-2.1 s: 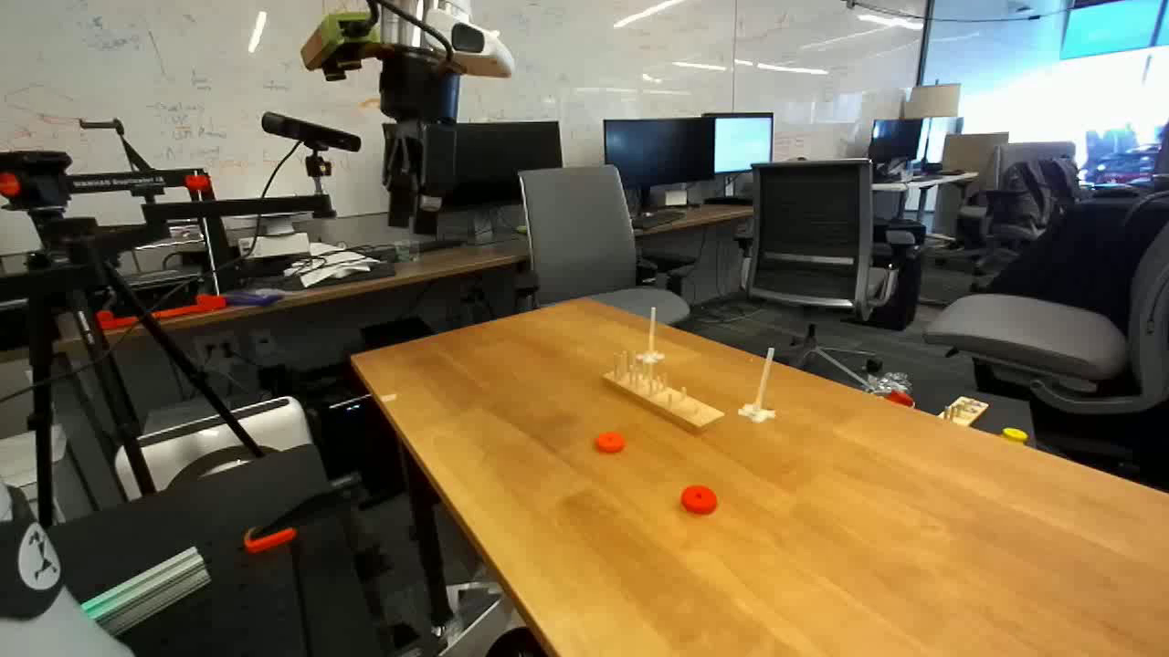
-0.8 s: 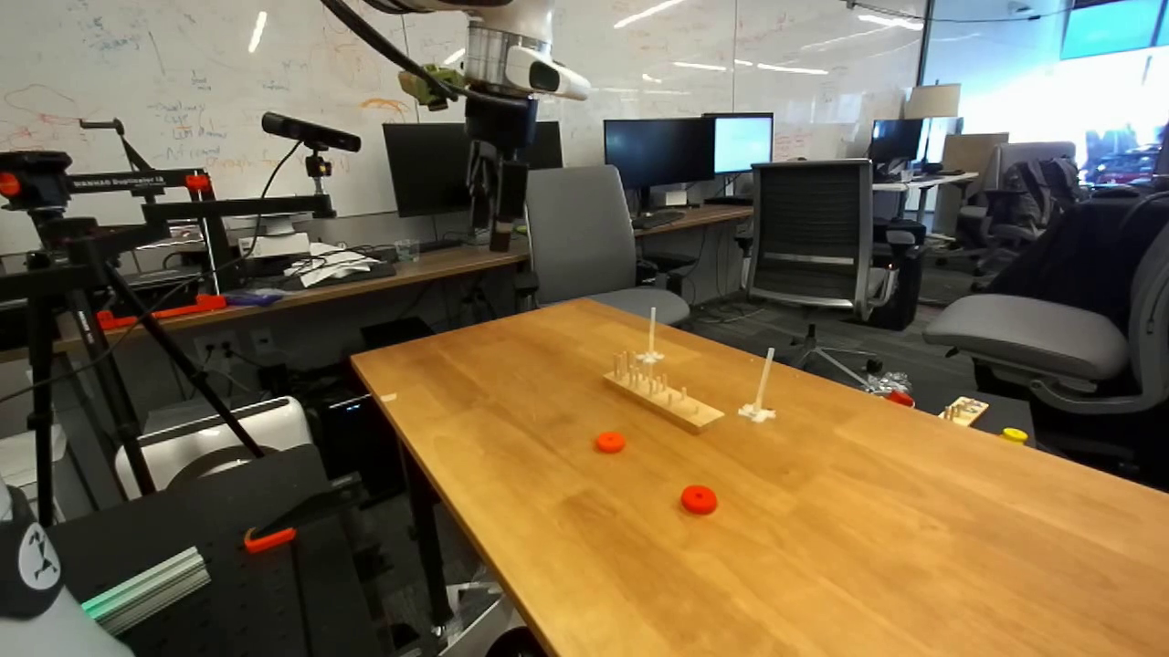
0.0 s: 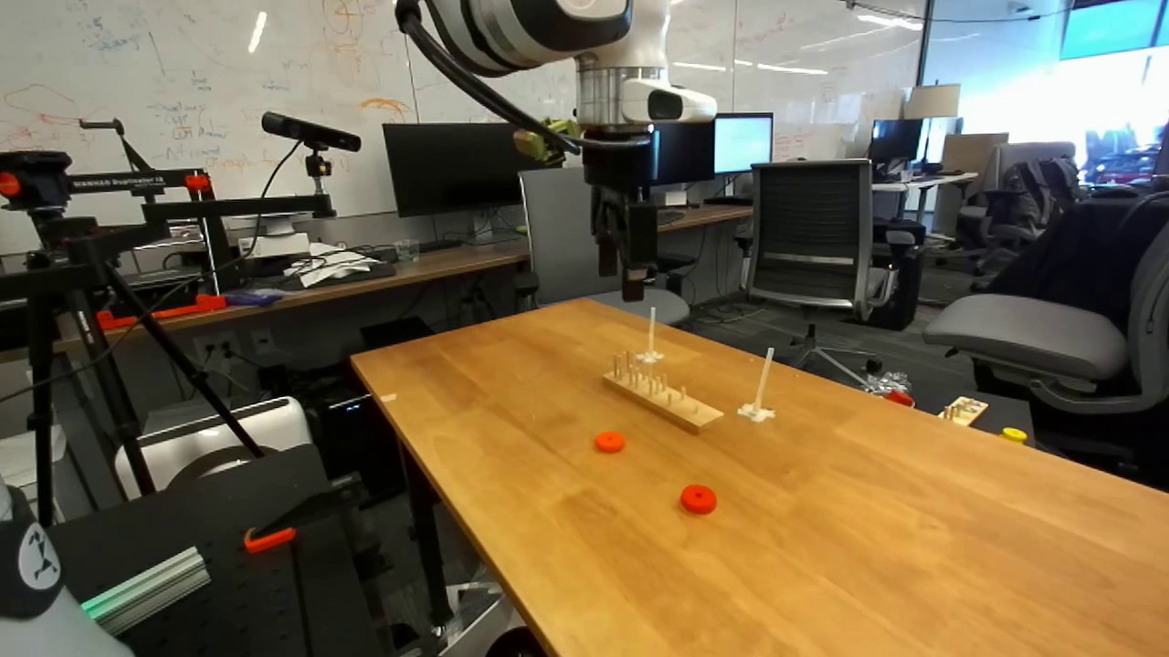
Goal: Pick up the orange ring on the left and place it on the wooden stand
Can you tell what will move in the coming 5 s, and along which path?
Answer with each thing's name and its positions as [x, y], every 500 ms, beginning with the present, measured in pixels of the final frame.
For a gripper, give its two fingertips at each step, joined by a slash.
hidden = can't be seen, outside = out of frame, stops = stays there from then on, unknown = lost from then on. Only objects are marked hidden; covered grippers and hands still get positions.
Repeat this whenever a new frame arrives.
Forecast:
gripper: [634, 301]/[609, 278] [632, 312]/[608, 290] [622, 345]/[602, 321] [642, 372]/[624, 346] [652, 420]/[635, 392] [671, 448]/[640, 432] [675, 447]/[643, 433] [672, 448]/[635, 432] [648, 453]/[610, 437] [632, 445]/[593, 431] [623, 444]/[580, 431]

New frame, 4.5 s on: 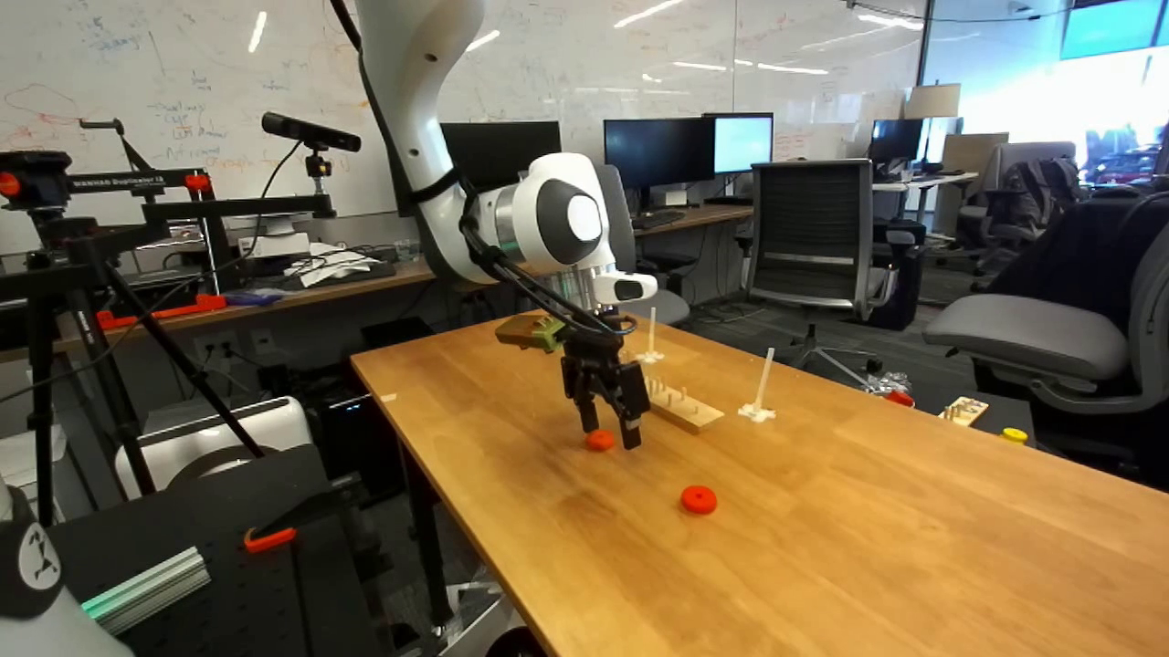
orange ring: [599, 440] [599, 440] [599, 440] [599, 440] [599, 440] [599, 440] [599, 440] [599, 440] [601, 440] [597, 434] [600, 401]
gripper: [631, 445]/[592, 431] [622, 443]/[579, 432] [616, 437]/[565, 431] [612, 442]/[561, 436] [593, 447]/[539, 435] [606, 452]/[551, 435] [616, 449]/[563, 431] [619, 451]/[569, 433] [614, 447]/[591, 438] [609, 444]/[586, 435] [609, 410]/[588, 400]

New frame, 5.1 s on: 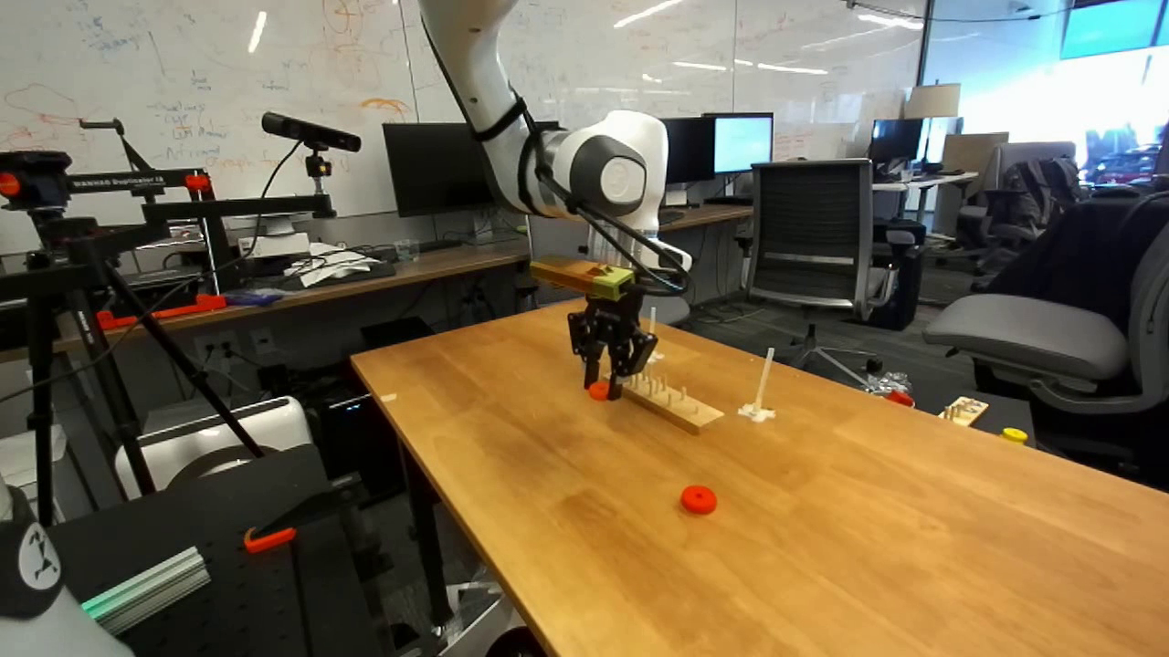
orange ring: [601, 391] [618, 383] [635, 375] [649, 370] [658, 367] [665, 377] [670, 391] stops
gripper: [613, 399]/[592, 390] [634, 369]/[614, 359] [654, 372]/[635, 361] [657, 381]/[639, 370] [667, 377]/[650, 366] [674, 388]/[657, 376] [681, 401]/[664, 389] [684, 402]/[667, 389] [680, 400]/[664, 388] [677, 406]/[661, 393] [682, 411]/[656, 390]

